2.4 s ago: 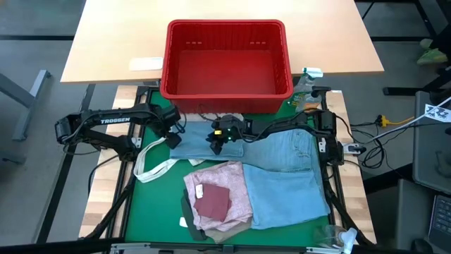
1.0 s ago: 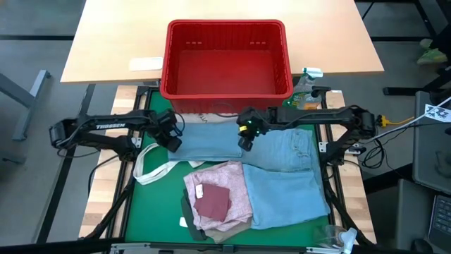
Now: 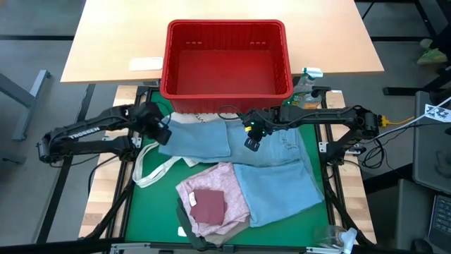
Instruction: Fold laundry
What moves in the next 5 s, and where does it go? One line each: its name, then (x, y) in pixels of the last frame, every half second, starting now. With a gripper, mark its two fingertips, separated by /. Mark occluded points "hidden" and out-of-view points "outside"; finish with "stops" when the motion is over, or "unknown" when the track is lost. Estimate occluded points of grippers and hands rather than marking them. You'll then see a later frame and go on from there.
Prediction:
light blue jeans: (258, 164) (264, 165) (270, 166) (273, 168) stops
robot's left gripper: (168, 139)/(168, 139) (198, 129)/(199, 130) (235, 132)/(235, 132) (271, 137)/(271, 138) (286, 141)/(286, 142) (284, 139)/(284, 139) (286, 137)/(286, 137) (287, 139)/(287, 140) (287, 140)/(289, 144) (288, 144)/(289, 149) (288, 145)/(289, 150)
robot's right gripper: (249, 134)/(251, 130) (245, 130)/(247, 126) (242, 114)/(245, 110) (247, 108)/(250, 104) (251, 110)/(254, 106) (251, 110)/(254, 106) (251, 110)/(254, 106) (252, 111)/(254, 106) (255, 113)/(258, 108) (270, 122)/(273, 117) (281, 135)/(283, 131)

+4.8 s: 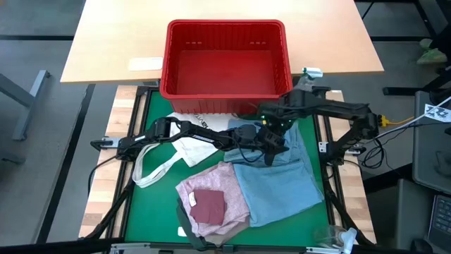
robot's left gripper: (288, 144)/(289, 150) (288, 147)/(289, 153) (288, 151)/(288, 156) (289, 150)/(289, 155) (289, 149)/(289, 156) (292, 152)/(290, 163) (279, 145)/(278, 154) (266, 152)/(265, 161) stops
robot's right gripper: (276, 129)/(279, 125) (283, 137)/(285, 133) (285, 138)/(288, 134) (292, 124)/(295, 120) (278, 131)/(281, 128) (297, 139)/(300, 136) (295, 148)/(298, 144) (304, 142)/(308, 139) (304, 142)/(309, 141) stops

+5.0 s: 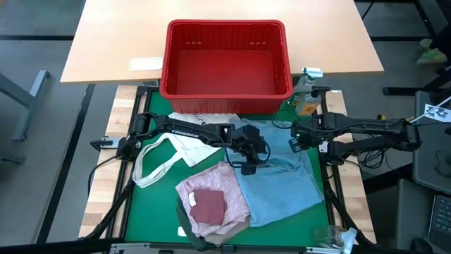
robot's left gripper: (266, 155)/(265, 164) (266, 155)/(265, 164) (266, 155)/(265, 164) (266, 157)/(265, 166) (266, 155)/(265, 164) (260, 143)/(260, 152) (255, 151)/(254, 160) (253, 143)/(253, 152) (249, 150)/(249, 159) (246, 157)/(245, 165) (249, 150)/(249, 159)
robot's right gripper: (303, 145)/(307, 144) (302, 146)/(309, 143) (296, 143)/(307, 139) (288, 145)/(297, 145) (274, 133)/(275, 133) (282, 129)/(283, 129) (286, 132)/(291, 131) (287, 130)/(293, 128) (283, 147)/(289, 144) (290, 155)/(296, 152) (280, 145)/(286, 141)

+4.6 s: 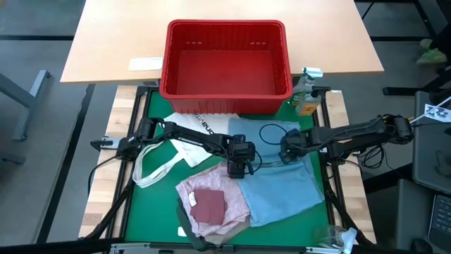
robot's left gripper: (246, 156)/(245, 165) (251, 147)/(251, 156) (251, 148)/(251, 156) (251, 148)/(251, 157) (251, 147)/(251, 155) (252, 149)/(252, 158) (252, 150)/(252, 159) (252, 154)/(252, 163) stops
robot's right gripper: (290, 154)/(296, 151) (279, 142)/(285, 139) (282, 158)/(287, 154) (288, 168)/(294, 164) (283, 149)/(289, 145) (293, 139)/(299, 136) (289, 136)/(294, 132) (281, 161)/(284, 155) (279, 192)/(280, 185) (276, 193)/(278, 185) (282, 209)/(282, 196)

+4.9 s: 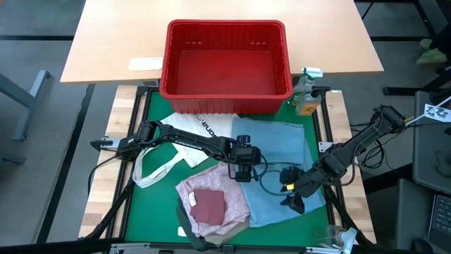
robot's left gripper: (252, 155)/(252, 164) (252, 155)/(252, 164) (252, 155)/(252, 164) (252, 156)/(252, 166) (257, 162)/(256, 172) (252, 176)/(249, 187) (248, 194)/(245, 204) (244, 205)/(240, 216) (243, 218)/(238, 228) (248, 220)/(244, 230) (251, 211)/(248, 221)
robot's right gripper: (280, 203)/(281, 191) (291, 223)/(289, 209) (289, 221)/(287, 208) (289, 218)/(287, 205) (285, 212)/(283, 199) (285, 208)/(284, 200) (285, 207)/(285, 206) (284, 208)/(284, 207) (276, 199)/(276, 197) stops

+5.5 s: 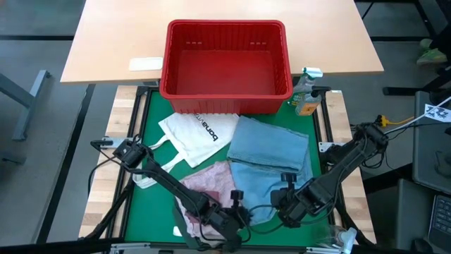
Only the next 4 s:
light blue jeans: (271, 170) (270, 159) (271, 147) (271, 145) stops
robot's left gripper: (253, 218)/(252, 219) (250, 196)/(250, 196) (237, 147)/(237, 148) (235, 125)/(235, 125) (233, 122)/(233, 123) (233, 117)/(234, 121) (234, 115)/(236, 121) (237, 117)/(239, 123) (235, 137)/(237, 142)
robot's right gripper: (278, 200)/(278, 199) (279, 188)/(280, 186) (279, 148)/(280, 146) (278, 129)/(278, 127) (275, 129)/(275, 127) (275, 126)/(276, 122) (276, 121)/(278, 113) (281, 130)/(284, 121) (283, 141)/(287, 134)

